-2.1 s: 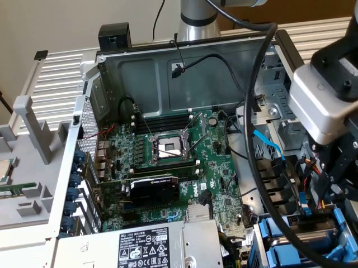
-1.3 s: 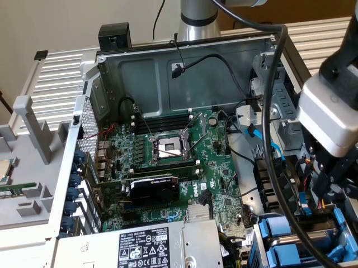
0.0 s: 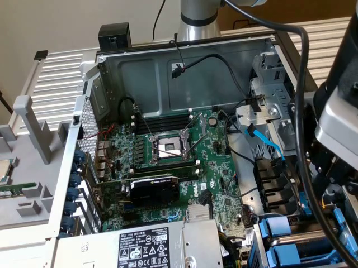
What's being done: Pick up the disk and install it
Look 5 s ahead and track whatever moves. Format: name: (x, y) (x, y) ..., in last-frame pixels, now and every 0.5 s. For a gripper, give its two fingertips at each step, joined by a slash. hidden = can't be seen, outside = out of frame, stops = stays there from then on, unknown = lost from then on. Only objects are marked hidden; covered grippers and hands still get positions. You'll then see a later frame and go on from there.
black robot gripper: (318, 199)/(311, 192) (318, 199)/(310, 192) (317, 199)/(309, 193) (317, 200)/(309, 193) (317, 200)/(308, 193) (317, 200)/(308, 193) (315, 201)/(308, 194) (313, 202)/(307, 195) (312, 203)/(307, 196) stops

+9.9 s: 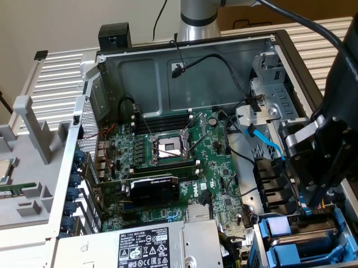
black robot gripper: (312, 209)/(307, 203) (314, 211)/(310, 205) (315, 214)/(311, 207) (315, 216)/(310, 209) (314, 217)/(309, 211) (313, 219)/(309, 212) stops

